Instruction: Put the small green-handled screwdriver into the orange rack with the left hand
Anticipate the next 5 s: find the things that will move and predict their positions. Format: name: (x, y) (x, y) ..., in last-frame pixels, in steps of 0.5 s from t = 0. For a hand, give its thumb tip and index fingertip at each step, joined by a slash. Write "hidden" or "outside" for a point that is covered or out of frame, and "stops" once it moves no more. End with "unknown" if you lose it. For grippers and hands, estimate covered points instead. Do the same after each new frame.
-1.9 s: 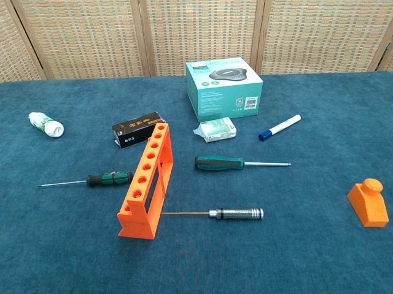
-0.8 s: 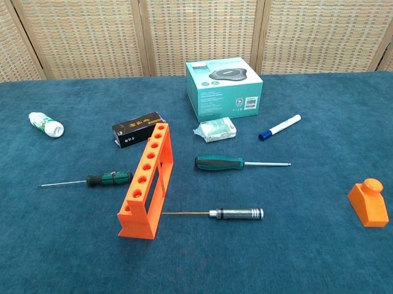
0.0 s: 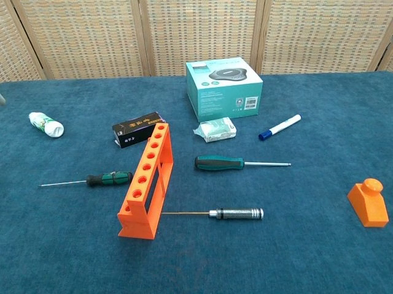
small green-handled screwdriver: (91, 181) (91, 181) (91, 181) (91, 181) (91, 181) (91, 181) (91, 178) (88, 150) (90, 104) (121, 82) (146, 72)
left robot hand: (0, 138)/(4, 104) (58, 160)/(69, 129) (88, 174)/(96, 149) (103, 181)/(108, 159) (113, 185)/(117, 165) (116, 185)/(117, 169) (115, 183)/(115, 168) (106, 149)/(104, 133) (102, 96)/(94, 76) (130, 61)/(117, 42) (155, 51)/(142, 33)

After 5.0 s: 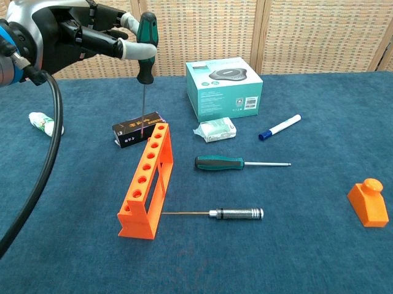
small green-handled screwdriver: (146, 72) (160, 71) (162, 74) (163, 83) (159, 110) (156, 126) (156, 131) (156, 132) (155, 131) (152, 132) (150, 132)
left robot hand: (155, 51)/(142, 33) (170, 50)/(157, 34) (173, 54)/(160, 38) (174, 64)/(161, 47) (165, 94)/(155, 75) (156, 113)/(147, 92) (155, 121)/(145, 99) (152, 118)/(143, 99) (144, 88)/(143, 75) (119, 54)/(123, 34) (94, 63)/(104, 34)

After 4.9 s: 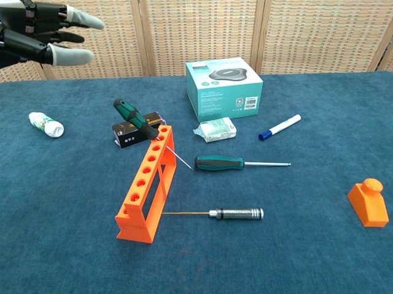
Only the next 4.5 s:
left robot hand: (93, 56)/(103, 26) (97, 91)/(109, 62) (122, 103)/(132, 74) (143, 111)/(153, 81) (150, 105)/(159, 74) (159, 102)/(167, 72) (171, 99)/(177, 69) (178, 100)/(183, 70) (147, 53)/(155, 21) (12, 124)/(26, 48)

